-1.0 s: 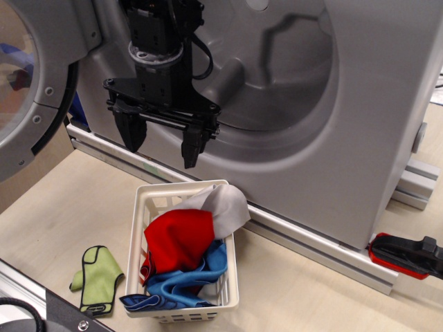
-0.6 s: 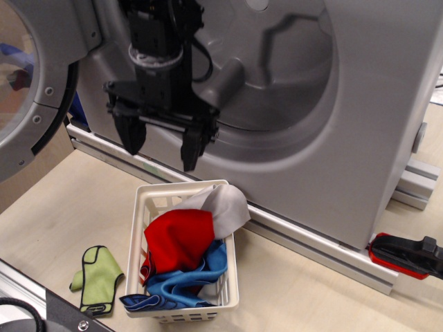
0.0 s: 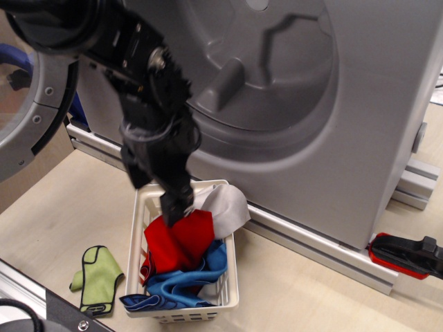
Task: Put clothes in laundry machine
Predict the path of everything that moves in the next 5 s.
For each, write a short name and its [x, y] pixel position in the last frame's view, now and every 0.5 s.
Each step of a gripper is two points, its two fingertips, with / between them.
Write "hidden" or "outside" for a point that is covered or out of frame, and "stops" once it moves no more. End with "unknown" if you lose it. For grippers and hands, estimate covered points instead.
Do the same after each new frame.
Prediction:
plain red cloth: [179, 240] [179, 241] [179, 241] [176, 254] [174, 266] [170, 245] [166, 210] [153, 142] [187, 82] [209, 73] [216, 75]
bright blue cloth: [190, 278] [190, 278] [190, 278] [191, 283] [192, 288] [187, 268] [183, 237] [184, 159] [219, 95] [241, 85] [251, 90]
light gray cloth: [217, 210] [217, 210] [217, 210] [216, 217] [213, 225] [203, 197] [190, 151] [167, 74] [188, 38] [204, 41] [206, 47]
dark blue toy jeans: [161, 302] [161, 302] [161, 302] [161, 302] [162, 302] [163, 301] [164, 299] [181, 295] [180, 304] stops
red shirt with black trim: [173, 272] [173, 272] [173, 272] [173, 276] [173, 280] [169, 263] [163, 234] [176, 253] stops
light green cloth: hidden hidden hidden [154, 246] [158, 252] [154, 232] [149, 198] [140, 127] [174, 70] [196, 64] [196, 72]
black robot gripper: [138, 187]/[170, 225] [151, 208]/[181, 239] [163, 228]/[192, 253] [164, 248]/[194, 274] [166, 266]/[195, 292] [170, 250]/[185, 262] [167, 214]/[179, 222] [163, 138]/[176, 146] [199, 75]/[211, 79] [220, 69]/[233, 72] [205, 68]/[242, 77]

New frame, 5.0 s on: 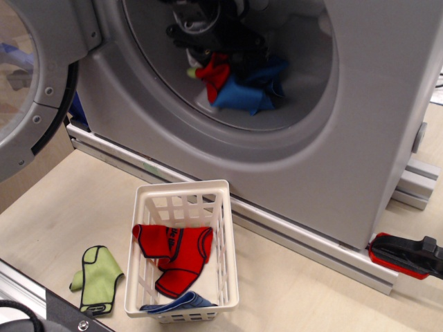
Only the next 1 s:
plain red cloth: [216, 75] [205, 90] [193, 105]
bright blue cloth: [251, 90] [244, 102] [237, 114]
light gray cloth: [206, 47] [196, 53] [185, 59]
light green cloth: [196, 72] [181, 85] [167, 99]
black robot gripper: [205, 68]/[242, 77] [179, 81]/[223, 94] [152, 93]/[204, 111]

